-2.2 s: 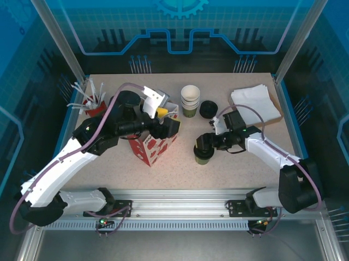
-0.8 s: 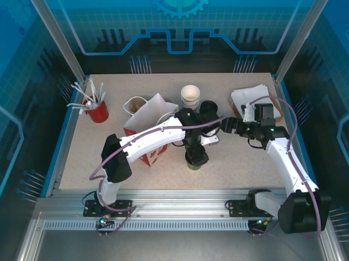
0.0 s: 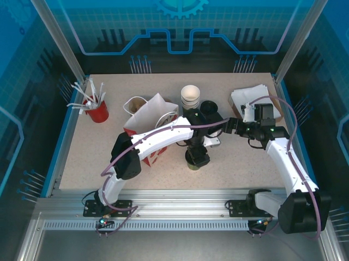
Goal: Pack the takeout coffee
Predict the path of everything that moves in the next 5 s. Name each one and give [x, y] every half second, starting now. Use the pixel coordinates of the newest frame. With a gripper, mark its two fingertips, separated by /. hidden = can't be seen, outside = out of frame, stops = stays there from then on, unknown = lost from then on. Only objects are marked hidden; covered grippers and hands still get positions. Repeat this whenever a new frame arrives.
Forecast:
green coffee cup with black lid: [195, 160] [195, 160] [193, 160] [190, 160] [186, 162] [186, 162] [186, 162] [186, 162] [186, 162] [186, 161] [188, 157]
robot's left gripper: [191, 147]/[199, 163] [191, 148]/[199, 162] [191, 149]/[197, 162] [186, 151]/[192, 163] [183, 151]/[190, 165] [182, 151]/[190, 166] [182, 151]/[189, 165] [183, 150]/[190, 165] [183, 151]/[190, 164] [183, 151]/[189, 164] [184, 148]/[190, 160]

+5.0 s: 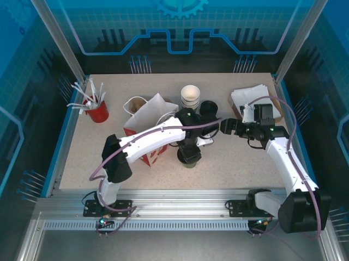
green coffee cup with black lid: [188, 157] [206, 132] [169, 112] [147, 103] [145, 111] [143, 119] [144, 121] [144, 124] [144, 127] [144, 129] [144, 130]
robot's left gripper: [184, 148]/[190, 160] [190, 122]/[197, 136] [146, 83]/[159, 93] [130, 106]/[143, 114] [134, 114]/[146, 122] [136, 115]/[148, 123] [136, 115]/[147, 123] [137, 118]/[148, 126] [137, 123]/[146, 131] [137, 125]/[145, 133] [139, 126]/[147, 134]
robot's right gripper: [222, 126]/[236, 129] [228, 115]/[244, 119] [207, 118]/[224, 115] [201, 120]/[217, 116] [201, 123]/[217, 118] [201, 124]/[217, 119] [200, 124]/[216, 119] [199, 125]/[214, 120] [198, 127]/[213, 122] stops

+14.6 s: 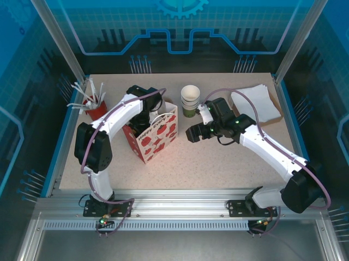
robot's left gripper: [138, 134]/[147, 142] [139, 131]/[150, 141] [140, 124]/[152, 135] [140, 116]/[153, 127] [138, 105]/[153, 117] [136, 88]/[153, 98] [141, 83]/[156, 85] [144, 90]/[159, 92] [90, 90]/[104, 84] [92, 95]/[102, 89] [94, 86]/[104, 82]
robot's right gripper: [189, 134]/[204, 128] [189, 134]/[204, 128] [189, 134]/[204, 128] [188, 134]/[203, 128] [188, 132]/[203, 126] [188, 126]/[203, 120] [212, 102]/[230, 101] [239, 98]/[256, 102] [198, 102]/[214, 99] [188, 105]/[203, 100] [188, 105]/[203, 100]

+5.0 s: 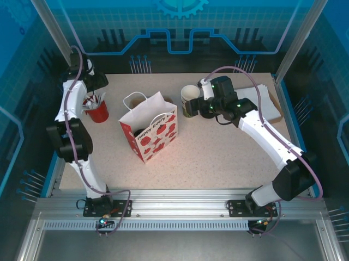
white wrapped straw: [100, 99] [99, 99] [98, 98] [92, 83] [135, 94] [154, 109] [153, 119] [146, 128] stops
robot's left gripper: [94, 86]/[104, 82] [99, 82]/[102, 81] [98, 82]/[99, 82] [92, 55]/[93, 54] [126, 79]/[126, 79] [150, 95]/[151, 95] [152, 88]/[158, 87] [146, 80]/[155, 80] [146, 88]/[155, 88] [145, 90]/[155, 90] [145, 93]/[155, 93]
robot's right gripper: [188, 105]/[203, 100] [187, 105]/[203, 100] [188, 107]/[204, 101] [190, 105]/[206, 100] [192, 109]/[209, 103] [194, 110]/[211, 104] [204, 105]/[221, 102] [242, 96]/[258, 100] [244, 104]/[258, 107] [244, 107]/[253, 109] [246, 107]/[250, 108]

